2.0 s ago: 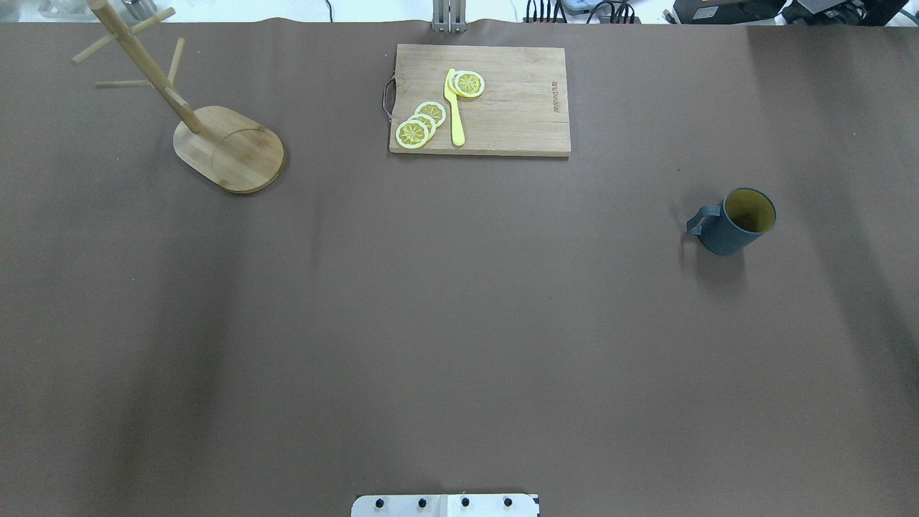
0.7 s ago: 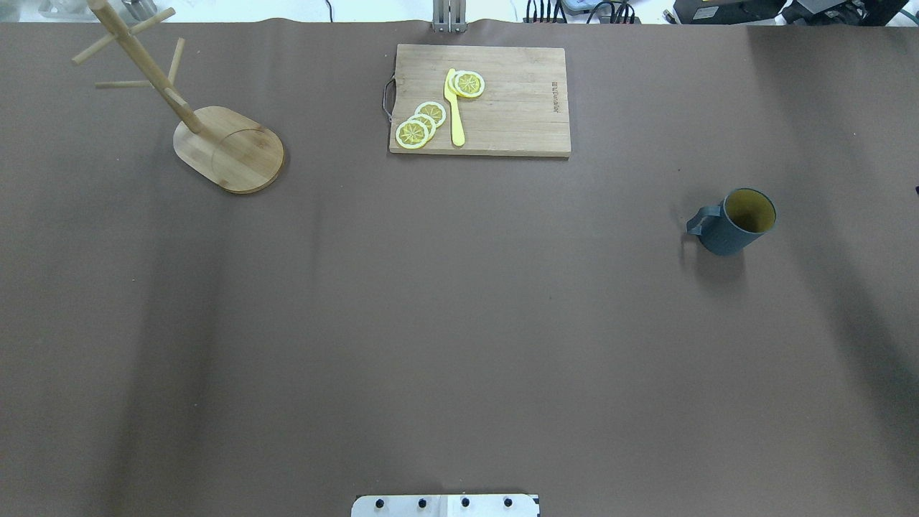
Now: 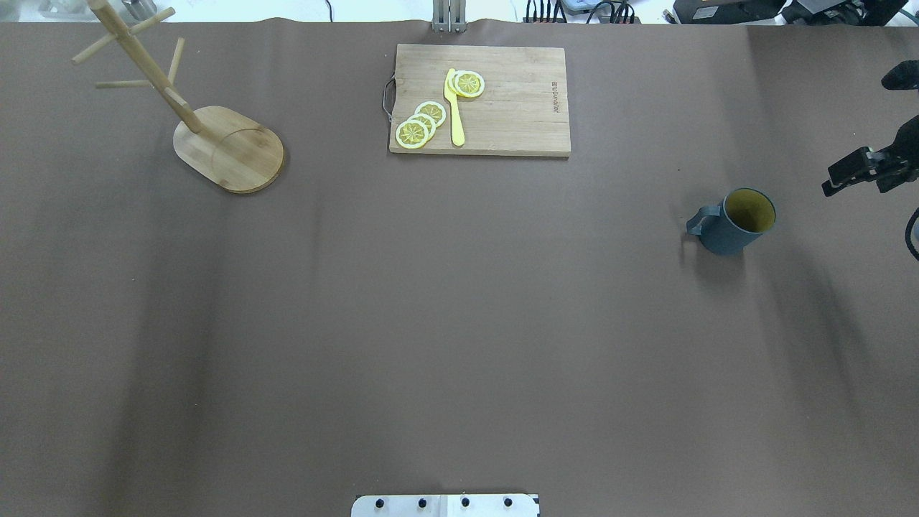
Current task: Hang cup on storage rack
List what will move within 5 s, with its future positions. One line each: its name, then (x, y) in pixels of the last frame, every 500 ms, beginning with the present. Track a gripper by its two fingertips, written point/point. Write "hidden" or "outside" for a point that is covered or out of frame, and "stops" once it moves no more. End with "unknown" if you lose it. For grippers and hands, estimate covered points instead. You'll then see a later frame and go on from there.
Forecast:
blue mug: (734, 221) (734, 221) (729, 218) (722, 212) (657, 219) (563, 232) (511, 260) (476, 275) (455, 279) (440, 280) (437, 279)
robot's left gripper: outside outside outside outside outside outside (151, 190)/(177, 221) (274, 233)/(299, 269) (341, 261)/(366, 301) (361, 285)/(385, 326) (372, 292)/(395, 332)
robot's right gripper: (803, 201)/(852, 197) (763, 209)/(810, 207) (753, 222)/(792, 219) (750, 214)/(757, 213) (692, 208)/(694, 207) (591, 223)/(593, 222) (525, 251)/(527, 250) (492, 262)/(494, 261) (475, 266)/(476, 264) (456, 268)/(464, 261) (453, 253)/(489, 224)

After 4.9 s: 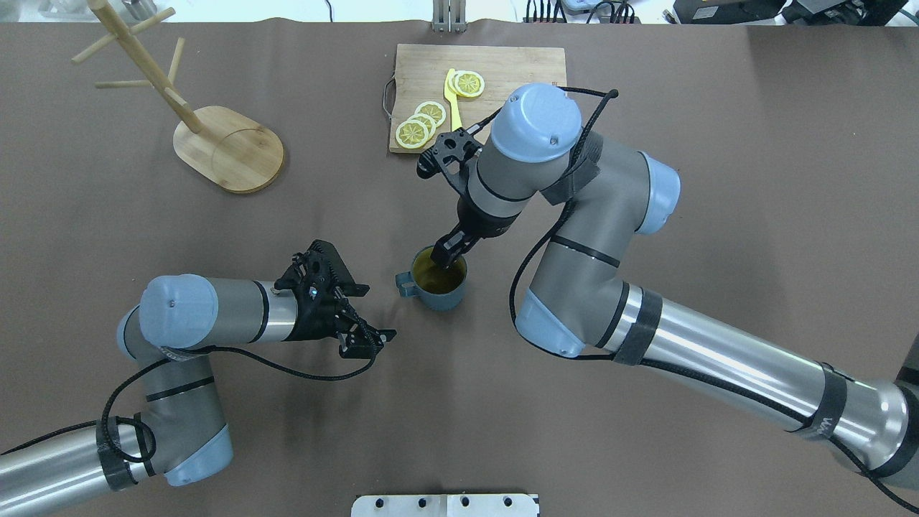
blue mug: (437, 279) (437, 279) (437, 278) (439, 276) (422, 259) (403, 241) (382, 215) (351, 154) (267, 67) (228, 36) (214, 21)
robot's left gripper: (368, 292)/(391, 333) (385, 286)/(407, 324) (384, 269)/(405, 303) (398, 267)/(415, 294) (405, 276)/(412, 286) (399, 277)/(406, 284) (363, 252)/(372, 253) (334, 178)/(339, 169) (281, 108)/(281, 94) (258, 74)/(253, 59) (245, 46)/(236, 32)
robot's right gripper: (447, 265)/(478, 238) (501, 223)/(540, 196) (552, 214)/(587, 187) (575, 204)/(611, 178) (584, 200)/(620, 174) (608, 193)/(644, 169) (690, 182)/(729, 164) (774, 173)/(818, 161) (882, 168)/outside (914, 179)/outside (915, 180)/outside

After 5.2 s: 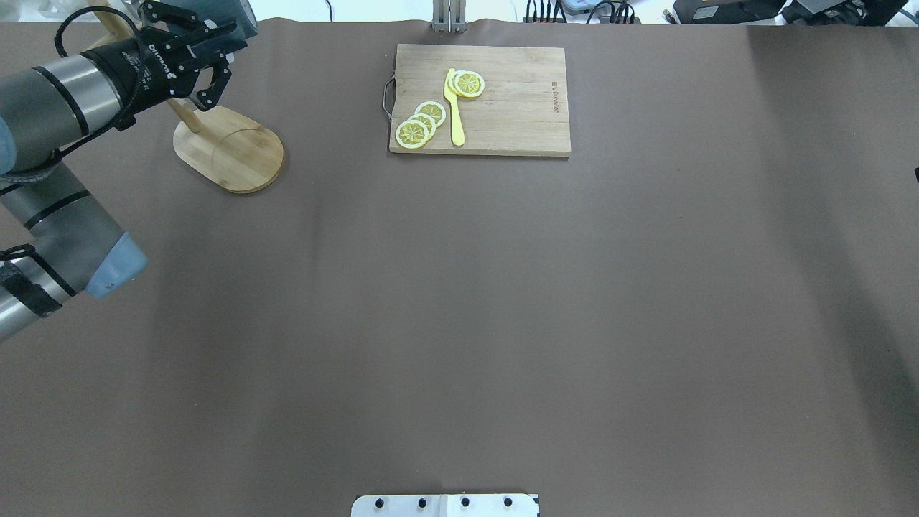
blue mug: (211, 17) (207, 9) (198, 9) (181, 24) (175, 29) stops
robot's left gripper: (245, 41)/(236, 27) (248, 29)/(239, 14) (230, 26)/(220, 11) (205, 47)/(195, 34) (204, 53)/(192, 37) (186, 92)/(144, 33) (77, 122)/(35, 54) outside outside outside outside
robot's right gripper: (916, 181)/outside (918, 185)/outside (918, 187)/outside outside (918, 189)/outside (918, 188)/outside (918, 186)/outside (918, 178)/outside outside outside outside

